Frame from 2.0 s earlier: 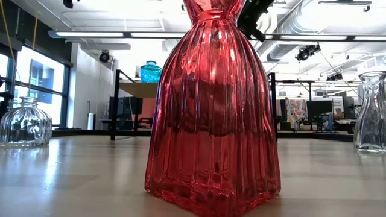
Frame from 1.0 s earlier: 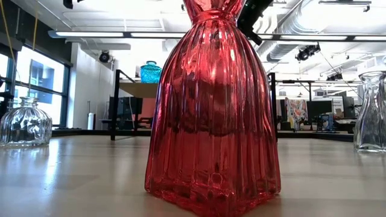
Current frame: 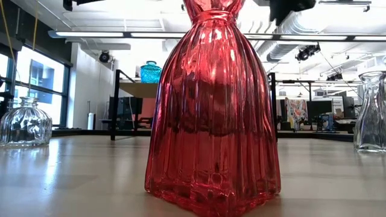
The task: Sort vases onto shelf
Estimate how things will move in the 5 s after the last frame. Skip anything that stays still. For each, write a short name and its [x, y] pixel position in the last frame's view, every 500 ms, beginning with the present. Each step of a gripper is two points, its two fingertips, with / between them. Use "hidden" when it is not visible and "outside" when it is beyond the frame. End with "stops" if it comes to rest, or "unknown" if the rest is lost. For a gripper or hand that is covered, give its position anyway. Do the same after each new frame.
tall clear glass vase: [373, 113] [373, 113] [373, 113] [372, 113] [370, 113] [369, 113] [369, 113] [369, 113] [368, 113] [367, 112] [364, 105]
robot's left gripper: outside outside outside outside outside outside outside outside outside outside [118, 8]/[120, 6]
robot's right gripper: [273, 22]/[276, 25] [333, 45]/[339, 46] [370, 56]/[378, 56] [377, 75]/[385, 75] [374, 74]/[383, 74] [371, 65]/[379, 65] [371, 74]/[380, 74] [369, 75]/[377, 75] [370, 80]/[379, 80] [375, 80]/[376, 80] [361, 66]/[361, 66]

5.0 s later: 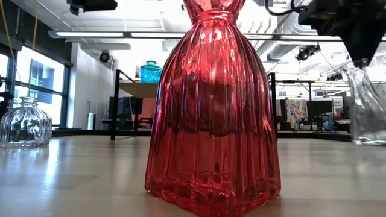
tall clear glass vase: [366, 105] [336, 98] [307, 90] [256, 68] hidden hidden hidden hidden hidden hidden hidden
robot's left gripper: [117, 7]/[119, 6] [125, 17]/[128, 13] [133, 15]/[135, 9] [140, 20]/[141, 14] [154, 20]/[154, 13] [173, 20]/[173, 11] [196, 24]/[195, 15] [201, 31]/[200, 22] [202, 31]/[201, 22] stops
robot's right gripper: [363, 67]/[363, 67] [346, 62]/[346, 62] [309, 54]/[309, 54] [257, 32]/[257, 32] [227, 20]/[227, 20] [221, 13]/[221, 13] [213, 19]/[213, 19] [211, 18]/[211, 18] [210, 16]/[210, 16] [201, 15]/[201, 15] [198, 14]/[198, 14]

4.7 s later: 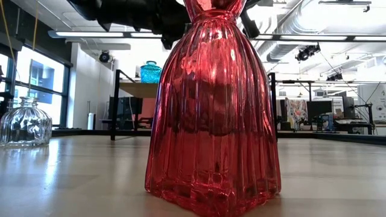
robot's left gripper: [202, 29]/[202, 20] [202, 28]/[202, 23] [202, 27]/[202, 22] [202, 29]/[201, 24] [200, 28]/[200, 23] [194, 36]/[194, 31] [184, 42]/[185, 39] [187, 48]/[189, 44] [185, 48]/[188, 45] [186, 50]/[188, 48] [186, 51]/[189, 49]
robot's right gripper: [198, 15]/[198, 15] [198, 14]/[198, 14] [197, 12]/[197, 12] [197, 14]/[197, 14] [197, 13]/[197, 13] [198, 10]/[198, 10] outside outside outside outside [277, 22]/[277, 22]

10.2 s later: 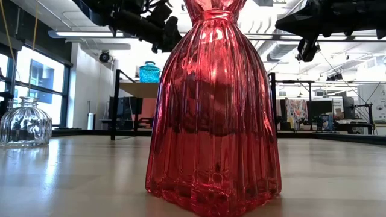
robot's left gripper: [188, 49]/[192, 47] [187, 44]/[191, 42] [185, 29]/[188, 26] [166, 24]/[169, 21] [135, 45]/[136, 40] [86, 67]/[87, 60] [54, 83]/[56, 76] [31, 96]/[32, 92] [32, 101]/[34, 98] [32, 104]/[33, 101] [28, 101]/[28, 97]

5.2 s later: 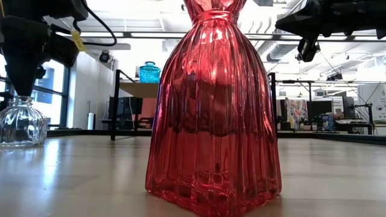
round ribbed clear glass vase: [21, 123] [36, 113] [50, 103] [65, 93] [111, 72] [145, 61] [163, 60] [170, 62] [177, 65] [178, 68] hidden
robot's left gripper: [27, 101]/[27, 97] [26, 105]/[26, 103] [28, 103]/[27, 103] [65, 77]/[65, 77] [112, 54]/[112, 54] [139, 47]/[139, 46] [159, 44]/[159, 44] [170, 48]/[169, 48] [172, 49]/[172, 49] [173, 54]/[173, 54] [174, 55]/[173, 55]

